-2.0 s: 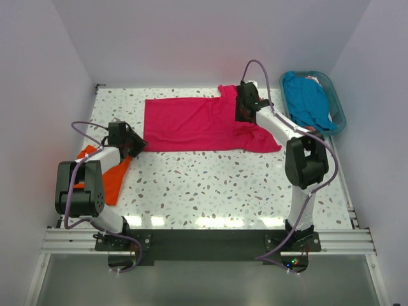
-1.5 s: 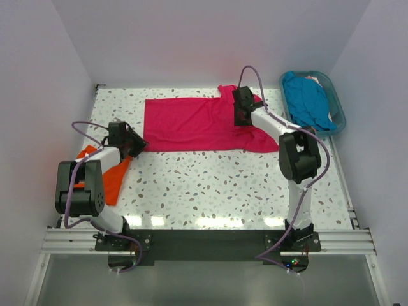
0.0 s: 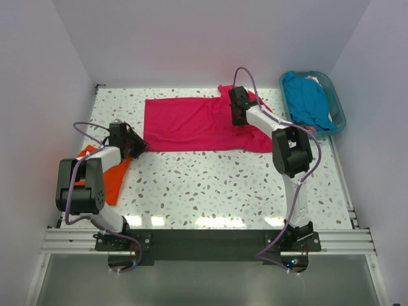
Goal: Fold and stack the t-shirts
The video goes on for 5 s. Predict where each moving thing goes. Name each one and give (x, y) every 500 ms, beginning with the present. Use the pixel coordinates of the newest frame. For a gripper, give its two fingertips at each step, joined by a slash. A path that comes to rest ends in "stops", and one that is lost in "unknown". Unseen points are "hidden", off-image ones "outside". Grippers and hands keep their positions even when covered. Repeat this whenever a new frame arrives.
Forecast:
robot's right gripper: (239, 123)/(242, 123) (242, 123)/(247, 122) (243, 127)/(247, 127) (242, 128)/(243, 128) (238, 120)/(238, 120) (232, 117)/(232, 117) (225, 120)/(226, 120) (224, 118)/(240, 114) (265, 128)/(280, 133) (263, 144)/(276, 151) (271, 147)/(275, 150)

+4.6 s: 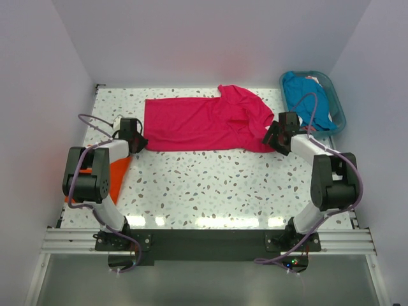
pink t-shirt: (210, 123) (210, 123) (211, 129) (212, 145) (212, 152) stops
robot's left gripper: (144, 145)/(145, 144) (144, 145)/(144, 144) (139, 146)/(139, 146) (136, 175)/(139, 172) (132, 132)/(144, 123) (140, 126)/(148, 122) (143, 125)/(146, 124) stops
robot's right gripper: (265, 143)/(277, 150) (273, 146)/(274, 146) (288, 142)/(288, 142) (285, 167)/(298, 179) (263, 127)/(280, 133) (249, 114)/(261, 116) (246, 108)/(258, 109) (246, 114)/(249, 114) (256, 115)/(256, 115) (256, 115)/(262, 116) (245, 103)/(253, 103)

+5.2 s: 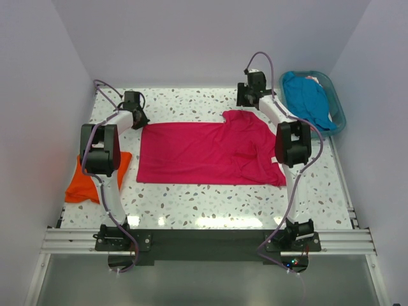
robot's left gripper: (144, 125)/(144, 125) (144, 125)/(144, 125) (144, 124)/(144, 124) (140, 122)/(140, 122) (140, 126)/(140, 126) (140, 141)/(140, 141) (138, 157)/(144, 151) (147, 143)/(155, 138) (160, 148)/(168, 144) (165, 148)/(172, 144) (192, 151)/(200, 150)
robot's right gripper: (238, 103)/(247, 103) (242, 111)/(244, 111) (245, 106)/(245, 106) (251, 105)/(251, 105) (261, 113)/(261, 113) (266, 139)/(266, 139) (261, 156)/(269, 159) (242, 143)/(251, 144) (240, 147)/(243, 148) (236, 161)/(237, 161) (248, 151)/(259, 153)

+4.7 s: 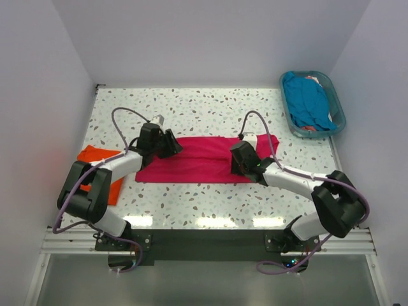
robot's left gripper: (175, 151)/(183, 148) (211, 147)/(219, 149) (231, 154)/(239, 157) (230, 161)/(236, 165) (232, 164)/(234, 165) (233, 164)/(233, 164) (234, 161)/(241, 165) (237, 169)/(237, 169) (230, 170)/(230, 170) (225, 155)/(226, 155) (192, 137)/(195, 137)
robot's right gripper: (234, 166)/(243, 166) (265, 149)/(276, 152) (261, 154)/(266, 156) (261, 159)/(261, 159) (261, 172)/(261, 172) (263, 172)/(264, 172) (263, 163)/(272, 166) (259, 162)/(266, 164) (256, 163)/(263, 165) (248, 172)/(251, 173) (251, 152)/(258, 154)

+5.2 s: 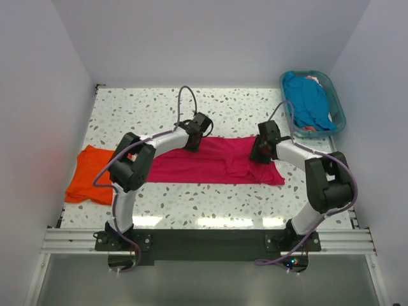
pink t-shirt: (209, 161) (210, 152) (212, 155) (213, 154) (215, 154) (225, 152) stops
robot's left gripper: (188, 148)/(189, 148) (192, 158)/(195, 158) (191, 145)/(202, 146) (175, 174)/(177, 175) (182, 183)/(182, 183) (201, 191)/(211, 193) (194, 193)/(202, 194) (191, 201)/(200, 202) stops
robot's right gripper: (251, 158)/(258, 160) (236, 113)/(245, 115) (226, 106)/(243, 107) (240, 113)/(248, 114) (236, 118)/(241, 118) (224, 108)/(241, 107) (235, 118)/(249, 118) (219, 187)/(226, 184) (215, 197)/(221, 194) (218, 201)/(223, 199) (221, 203)/(221, 203)

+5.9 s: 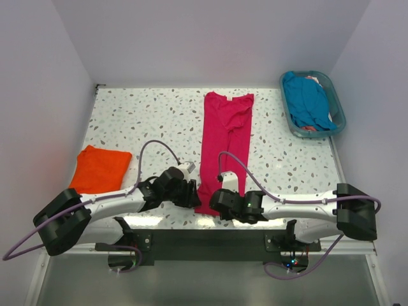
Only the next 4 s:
pink t-shirt: (224, 154) (224, 156) (223, 159) (222, 160) (222, 156) (223, 143) (224, 137) stops
robot's left gripper: (193, 201)/(201, 203) (198, 205)/(198, 205) (192, 210)/(192, 210) (191, 211)/(191, 211) (193, 205)/(193, 205) (206, 154)/(206, 154) (207, 132)/(207, 132) (194, 126)/(203, 123) (200, 153)/(200, 153)
robot's right gripper: (220, 211)/(225, 210) (234, 209)/(246, 208) (232, 215)/(243, 216) (230, 219)/(230, 219) (234, 210)/(234, 210) (238, 162)/(238, 162) (242, 144)/(242, 144) (243, 130)/(253, 135) (227, 147)/(229, 147)

